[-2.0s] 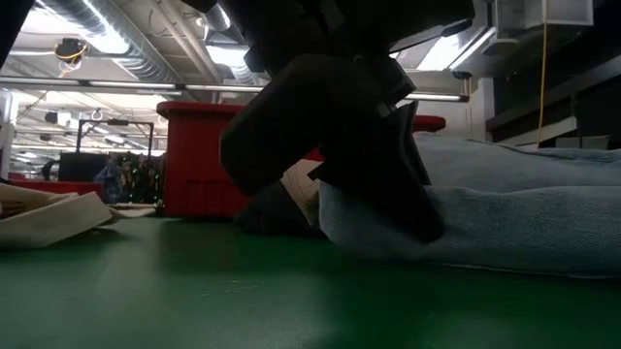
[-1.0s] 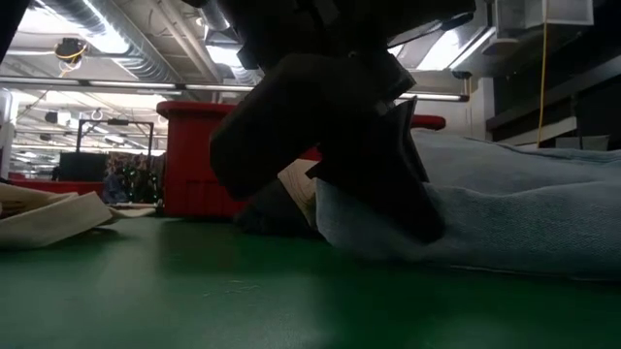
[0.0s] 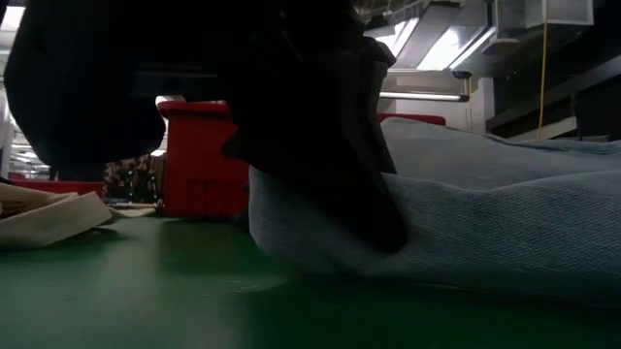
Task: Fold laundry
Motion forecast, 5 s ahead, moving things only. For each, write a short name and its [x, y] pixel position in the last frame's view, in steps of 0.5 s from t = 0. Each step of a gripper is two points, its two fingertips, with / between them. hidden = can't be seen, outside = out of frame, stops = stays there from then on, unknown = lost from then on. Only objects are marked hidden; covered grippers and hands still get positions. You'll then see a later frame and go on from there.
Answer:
light blue jeans: [454, 213] [454, 213] [454, 214] [454, 215] [455, 215] [456, 216] [456, 216] [451, 218] [446, 206] [448, 177] [454, 138]
left gripper: [394, 253]/[405, 238] [394, 254]/[405, 239] [395, 253]/[406, 239] [397, 251]/[408, 238] [399, 251]/[409, 238] [405, 253]/[415, 239] [408, 254]/[417, 239] [404, 257]/[414, 241] [383, 241]/[394, 227] [375, 177]/[386, 165] [373, 97]/[384, 87]
right gripper: outside outside [592, 192]/[612, 192] [572, 204]/[601, 204] [569, 206]/[597, 206] [563, 209]/[585, 209] [563, 211]/[572, 211] [561, 209]/[569, 209] [552, 179]/[560, 179] [537, 130]/[544, 130] [510, 81]/[517, 81]

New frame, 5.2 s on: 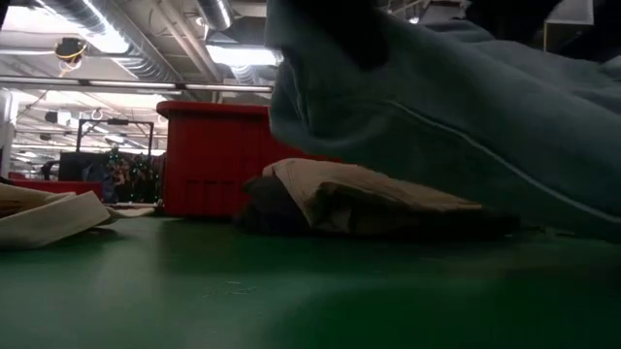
light blue jeans: [456, 124] [449, 121] [434, 118] [409, 128] [396, 138] [392, 143] [390, 145] [388, 147] stops
left gripper: [373, 70]/[382, 60] [356, 66]/[363, 59] [362, 78]/[368, 71] [341, 91]/[346, 85] [323, 112]/[327, 106] [313, 105]/[318, 99] [307, 76]/[311, 70] [299, 48]/[305, 45] [313, 89]/[317, 84] [312, 138]/[317, 134] [313, 121]/[317, 117]
right gripper: [497, 66]/[505, 66] [447, 67]/[454, 67] [427, 73]/[434, 73] [401, 92]/[407, 92] [384, 115]/[391, 115] [381, 119]/[390, 119] [382, 109]/[394, 110] [389, 92]/[402, 92] [415, 71]/[427, 71] [425, 138]/[436, 139] [424, 118]/[435, 120]

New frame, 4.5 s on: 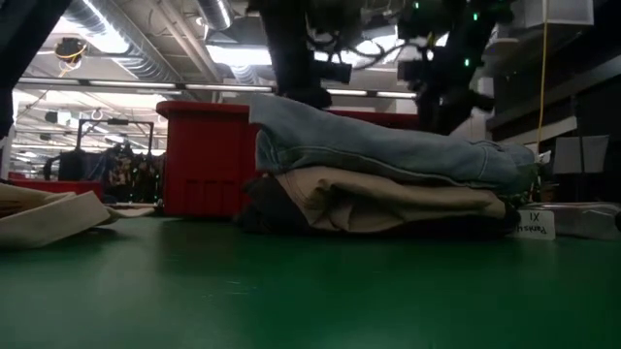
light blue jeans: [388, 148] [388, 152] [388, 155] [388, 160] [388, 167] [388, 174] [387, 174] [385, 165] stops
left gripper: [312, 138]/[317, 134] [313, 121]/[317, 117] [313, 104]/[317, 100] [310, 107]/[314, 103] [302, 140]/[307, 136] [294, 173]/[299, 168] [289, 181]/[294, 176] [318, 133]/[322, 128] [313, 150]/[318, 146] [306, 126]/[311, 123] [300, 88]/[305, 84]
right gripper: [425, 138]/[436, 139] [424, 118]/[435, 120] [422, 99]/[433, 102] [427, 99]/[439, 105] [442, 128]/[453, 138] [458, 158]/[468, 172] [459, 160]/[470, 175] [431, 95]/[438, 108] [436, 136]/[443, 145] [422, 131]/[429, 136] [402, 107]/[408, 110]

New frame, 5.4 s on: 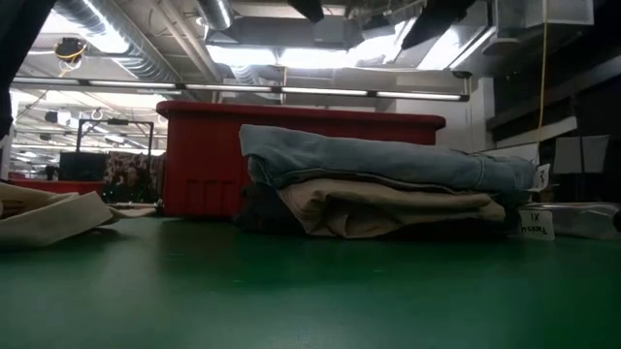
dark green pants: hidden hidden hidden hidden hidden hidden hidden [279, 131] [318, 84] [309, 60] [305, 62]
left gripper: [315, 22]/[322, 18] [312, 30]/[319, 27] [282, 84]/[296, 83] [266, 125]/[286, 124] [271, 157]/[291, 157] [276, 151]/[290, 151] [275, 120]/[285, 120] [274, 90]/[279, 89] outside outside outside
right gripper: [402, 46]/[405, 49] [405, 40]/[408, 45] [404, 43]/[408, 47] [404, 43]/[407, 48] [404, 43]/[407, 47] [404, 43]/[407, 47] [404, 43]/[407, 47] [404, 43]/[407, 47] [403, 41]/[406, 46] [399, 10]/[405, 15] [416, 18]/[422, 26]

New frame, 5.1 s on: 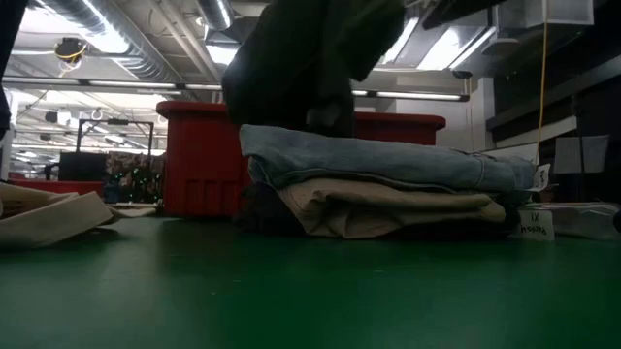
dark green pants: [306, 63] [309, 62] [312, 61] [315, 59] [323, 58] [335, 56] [359, 62] [371, 64] [372, 63] [367, 56] [362, 50]
right gripper: [421, 22]/[426, 30] [432, 31]/[437, 37] [405, 46]/[410, 53] [392, 28]/[397, 36] [386, 23]/[392, 30] outside outside outside outside outside outside

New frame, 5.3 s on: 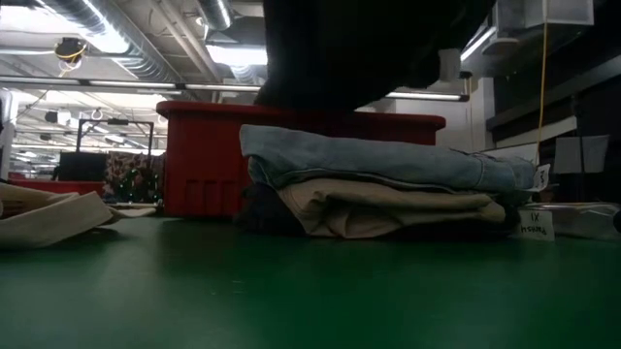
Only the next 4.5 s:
dark green pants: [359, 47] [343, 45] [349, 51] [351, 63] [340, 78] [291, 64] [260, 58] [278, 75] [223, 63] hidden

